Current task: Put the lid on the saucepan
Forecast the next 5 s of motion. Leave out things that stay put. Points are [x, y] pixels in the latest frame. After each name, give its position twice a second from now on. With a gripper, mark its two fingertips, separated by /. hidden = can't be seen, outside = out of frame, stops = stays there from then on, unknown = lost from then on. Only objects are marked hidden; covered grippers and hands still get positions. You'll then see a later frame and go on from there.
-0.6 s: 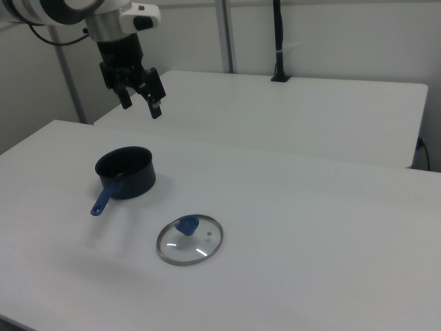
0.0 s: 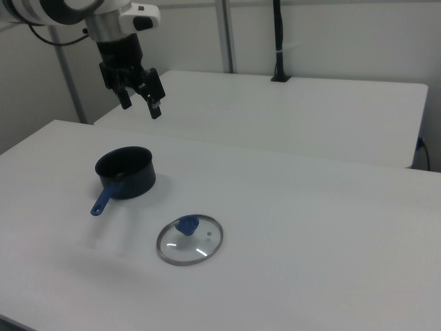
glass lid with blue knob: [189, 239] [189, 239] [189, 239] [189, 239] [189, 239] [189, 239] [183, 218] [170, 176] [154, 169] [137, 164] [123, 160]
gripper: [157, 117]/[130, 108] [157, 117]/[130, 108] [157, 117]/[130, 109] [165, 138]/[133, 133] [185, 197]/[157, 188] [198, 227]/[171, 219] [197, 235]/[180, 230] [176, 180]/[164, 174] [141, 143]/[132, 135] [130, 156]/[124, 148] [125, 162]/[120, 154]

